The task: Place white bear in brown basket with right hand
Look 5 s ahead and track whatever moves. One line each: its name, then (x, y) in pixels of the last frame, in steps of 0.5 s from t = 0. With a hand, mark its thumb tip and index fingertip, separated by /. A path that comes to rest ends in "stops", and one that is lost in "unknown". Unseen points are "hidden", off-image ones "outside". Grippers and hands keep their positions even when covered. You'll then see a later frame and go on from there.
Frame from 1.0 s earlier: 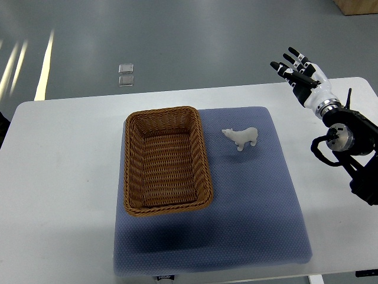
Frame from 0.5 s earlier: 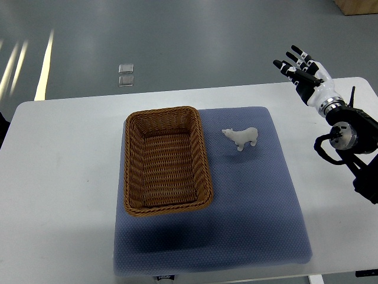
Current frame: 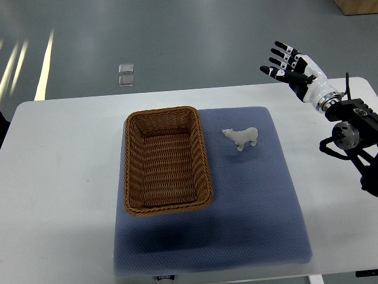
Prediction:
white toy bear: (241, 138) (241, 138) (241, 138) (241, 138) (241, 138) (227, 122) (212, 107) (187, 117) (177, 138) (182, 139) (182, 139)
white and black robot hand: (261, 69)/(276, 43) (248, 107)/(242, 66) (252, 143)/(233, 107) (251, 144)/(229, 114) (253, 146)/(234, 124) (237, 129)/(223, 110) (222, 113)/(211, 95) (197, 115)/(183, 100) (187, 117)/(168, 99) (200, 98)/(185, 73) (226, 76)/(231, 55)
human hand: outside outside outside outside outside outside (23, 43)/(20, 50) (21, 47)/(17, 54) (19, 49)/(16, 57) (5, 49)/(2, 56) outside

